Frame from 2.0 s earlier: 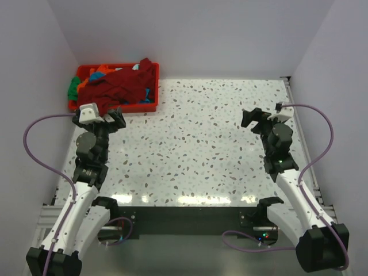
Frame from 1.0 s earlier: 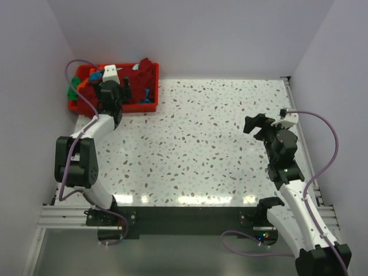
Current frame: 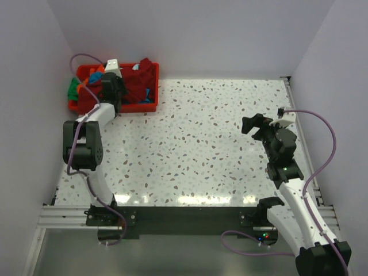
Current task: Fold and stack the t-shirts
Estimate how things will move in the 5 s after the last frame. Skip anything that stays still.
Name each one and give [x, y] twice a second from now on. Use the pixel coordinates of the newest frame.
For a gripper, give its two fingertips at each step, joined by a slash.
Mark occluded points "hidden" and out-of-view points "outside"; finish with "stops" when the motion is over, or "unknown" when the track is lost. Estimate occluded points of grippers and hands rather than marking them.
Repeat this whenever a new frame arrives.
dark red t-shirt: [115, 88] [126, 71] [149, 83] [174, 127] [175, 129] [174, 129] [175, 128] [196, 121] [200, 132] [201, 146] [201, 148]
robot's left gripper: [122, 84]/[122, 84] [117, 45]/[117, 45] [133, 39]/[133, 39] [162, 89]/[175, 96] [153, 132]/[167, 135] [149, 142]/[162, 144] [161, 142]/[161, 142] [144, 97]/[144, 97] [155, 112]/[170, 115] [150, 120]/[165, 124] [151, 121]/[165, 124]
robot's right gripper: [244, 118]/[262, 121] [241, 118]/[259, 121] [238, 118]/[256, 121] [236, 119]/[252, 122] [203, 130]/[217, 129] [186, 141]/[197, 138] [189, 137]/[189, 137] [235, 98]/[238, 98] [240, 115]/[256, 116] [227, 134]/[241, 134] [230, 155]/[239, 156]

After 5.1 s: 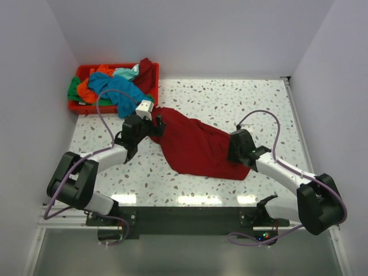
dark red t-shirt: [201, 148] [201, 148] [201, 148] [201, 147] [203, 145] [205, 136] [205, 132] [204, 139] [202, 140] stops
robot's left gripper: [151, 121]/[165, 124] [152, 122]/[166, 125] [153, 122]/[167, 125] [154, 121]/[168, 125] [158, 117]/[171, 120] [168, 117]/[168, 117] [154, 115]/[159, 116] [156, 138]/[172, 141] [172, 109]/[184, 111] [175, 115]/[187, 118] [184, 118]/[184, 118]
robot's right gripper: [229, 156]/[238, 157] [230, 160]/[236, 161] [232, 162]/[232, 162] [236, 145]/[236, 145] [246, 119]/[246, 119] [256, 108]/[256, 108] [266, 86]/[266, 86] [261, 113]/[261, 113] [259, 115]/[259, 115] [257, 116]/[257, 116] [256, 117]/[256, 117]

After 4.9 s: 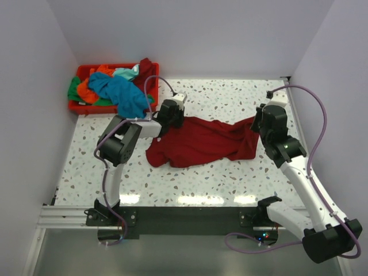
dark red t-shirt: [202, 140] [197, 131] [197, 126] [196, 130] [195, 133] [195, 133] [195, 133] [195, 133] [194, 133] [191, 131] [185, 128]
robot's left gripper: [184, 118]/[184, 118] [184, 97]/[184, 97] [162, 71]/[162, 71] [149, 145]/[163, 147] [149, 124]/[163, 124] [152, 121]/[163, 121] [151, 121]/[161, 121] [151, 121]/[158, 121] [154, 121]/[154, 121] [148, 110]/[148, 110] [137, 106]/[137, 106]
robot's right gripper: [256, 117]/[257, 117] [250, 106]/[250, 106] [268, 81]/[268, 81] [261, 127]/[261, 127] [261, 127]/[261, 127] [260, 126]/[260, 126] [257, 126]/[258, 126] stops

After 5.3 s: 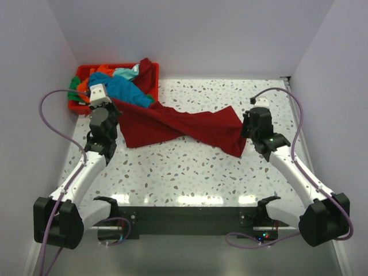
robot's right gripper: [243, 127]/[245, 127] [221, 139]/[229, 139] [223, 132]/[231, 132] [225, 130]/[232, 131] [225, 128]/[230, 129] [230, 127]/[231, 127] [234, 124]/[236, 124] [231, 126]/[235, 127] [230, 125]/[234, 126] [232, 125]/[232, 125] [237, 115]/[237, 115]

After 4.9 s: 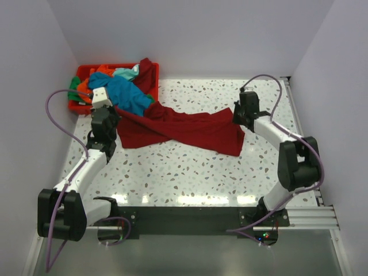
dark red t-shirt: [182, 128] [179, 118] [179, 111] [180, 133] [189, 134] [182, 88] [175, 117] [195, 142] [192, 153] [188, 156] [188, 155]
robot's left gripper: [110, 105]/[110, 105] [107, 103]/[107, 103] [79, 71]/[79, 71] [33, 58]/[33, 58] [123, 29]/[123, 29] [111, 31]/[111, 31] [40, 47]/[40, 47] [114, 4]/[114, 4] [154, 66]/[169, 70] [135, 93]/[152, 94] [134, 122]/[151, 121]
robot's right gripper: [235, 119]/[235, 119] [248, 107]/[248, 107] [288, 84]/[288, 84] [330, 79]/[330, 79] [273, 63]/[273, 63] [294, 62]/[294, 62] outside [311, 51]/[311, 51] [272, 64]/[297, 70] [231, 103]/[252, 105] [216, 124]/[233, 127]

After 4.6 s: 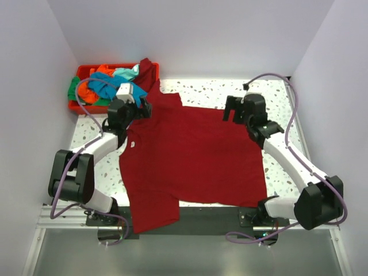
dark red t-shirt: [188, 156] [188, 154] [189, 150] [190, 145] [191, 144] [191, 144] [190, 143] [189, 137] [189, 131] stops
robot's left gripper: [134, 105]/[151, 105] [135, 124]/[151, 122] [136, 122]/[152, 120] [135, 117]/[151, 114] [133, 113]/[151, 111] [137, 137]/[155, 136] [139, 138]/[156, 137] [139, 126]/[155, 124] [138, 119]/[154, 117] [134, 127]/[152, 125] [134, 142]/[152, 140]
robot's right gripper: [225, 112]/[244, 113] [215, 127]/[233, 130] [220, 123]/[236, 128] [219, 111]/[235, 117] [219, 111]/[234, 117] [212, 134]/[229, 137] [215, 137]/[232, 140] [214, 127]/[231, 131] [213, 117]/[229, 121] [214, 117]/[230, 121] [214, 135]/[230, 138]

